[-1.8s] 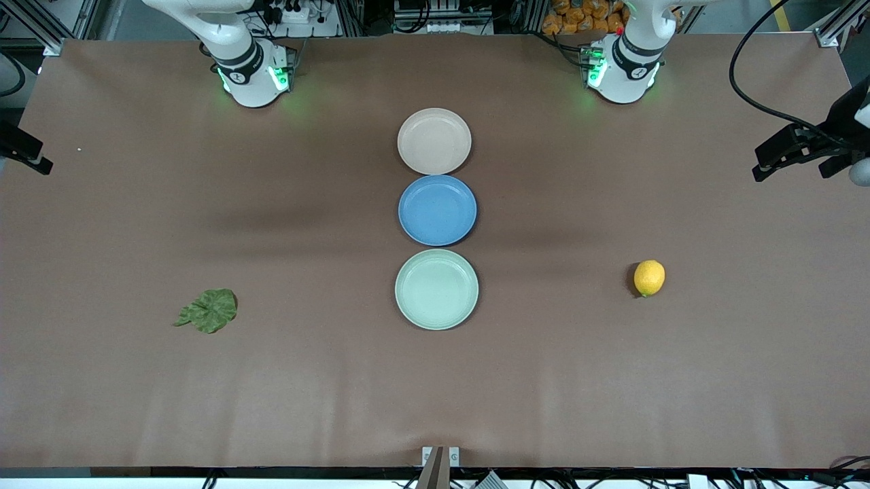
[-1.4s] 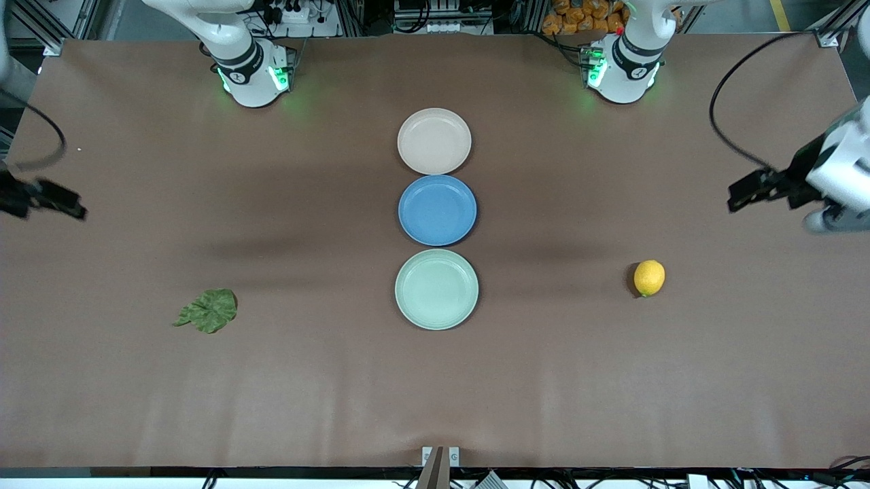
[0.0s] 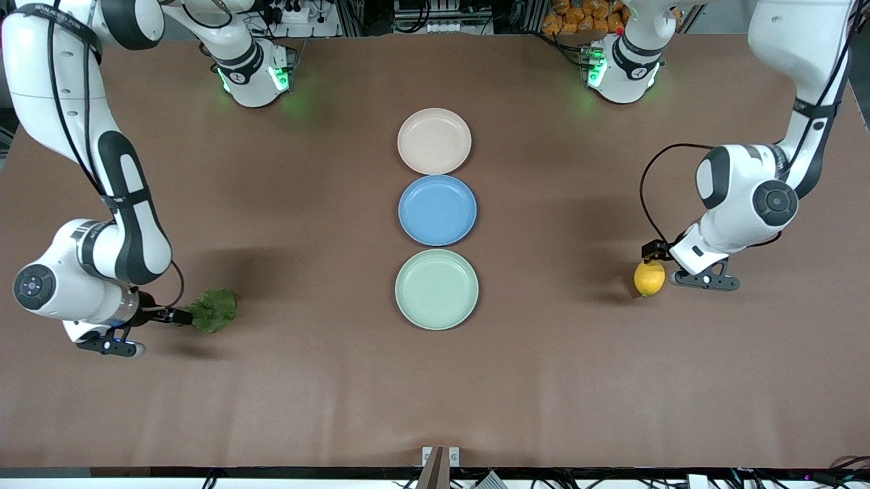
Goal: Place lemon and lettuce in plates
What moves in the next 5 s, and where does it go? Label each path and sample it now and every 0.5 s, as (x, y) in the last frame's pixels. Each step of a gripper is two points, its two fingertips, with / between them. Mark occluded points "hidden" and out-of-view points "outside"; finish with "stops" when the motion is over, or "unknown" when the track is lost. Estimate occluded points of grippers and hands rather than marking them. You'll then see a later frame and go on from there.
yellow lemon: (650, 277) (652, 280) (654, 284) (655, 285) (631, 264) (596, 234) (525, 180) (479, 151) (455, 137) (444, 132) (444, 135)
green lettuce leaf: (209, 311) (209, 311) (209, 310) (211, 310) (236, 309) (270, 306) (330, 297) (398, 283) (442, 277) (440, 279) (434, 280)
robot's left gripper: (647, 262)/(685, 266) (640, 270)/(676, 275) (640, 276)/(675, 282) (645, 282)/(670, 286) (636, 278)/(662, 281) (584, 232)/(611, 229) (514, 177)/(541, 170) (466, 151)/(490, 141) (438, 137)/(459, 127) (428, 132)/(447, 123) (431, 134)/(451, 126)
robot's right gripper: (153, 314)/(187, 320) (165, 312)/(198, 320) (175, 314)/(202, 320) (196, 319)/(200, 320) (217, 323)/(221, 323) (259, 320)/(262, 321) (324, 307)/(327, 308) (396, 295)/(399, 297) (442, 279)/(449, 283) (413, 287)/(437, 302) (356, 310)/(385, 325)

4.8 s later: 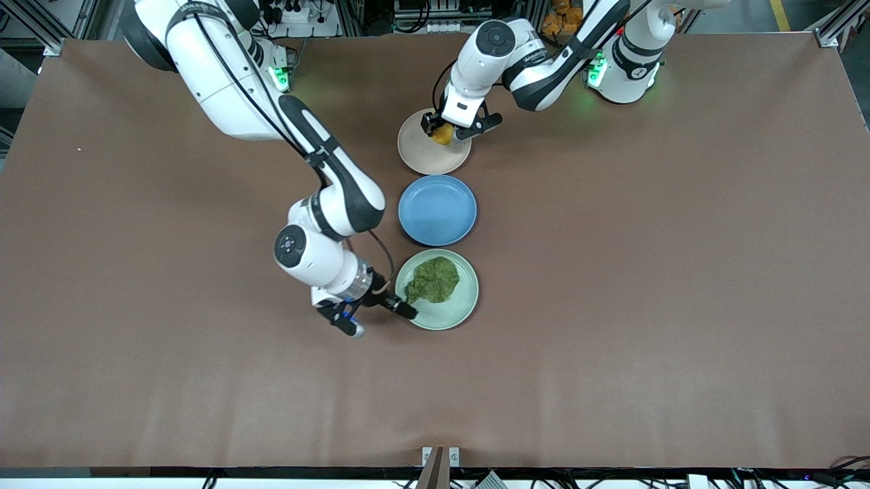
yellow lemon: (442, 133) (446, 137) (439, 142) (433, 147) (428, 153) (422, 158) stops
robot's left gripper: (428, 133)/(448, 125) (434, 135)/(455, 128) (430, 141)/(453, 133) (417, 147)/(447, 135) (422, 156)/(455, 140) (465, 180)/(508, 166) (574, 221)/(623, 211) (674, 241)/(725, 229) (724, 219)/(778, 209) (717, 199)/(773, 192) (723, 194)/(780, 187)
robot's right gripper: (388, 298)/(414, 314) (321, 326)/(353, 339) (262, 341)/(296, 350) (203, 340)/(240, 343) (160, 303)/(199, 305) (129, 257)/(174, 258) (73, 221)/(128, 222) (44, 192)/(104, 192) (47, 192)/(106, 192) (39, 190)/(98, 190) (25, 186)/(85, 187)

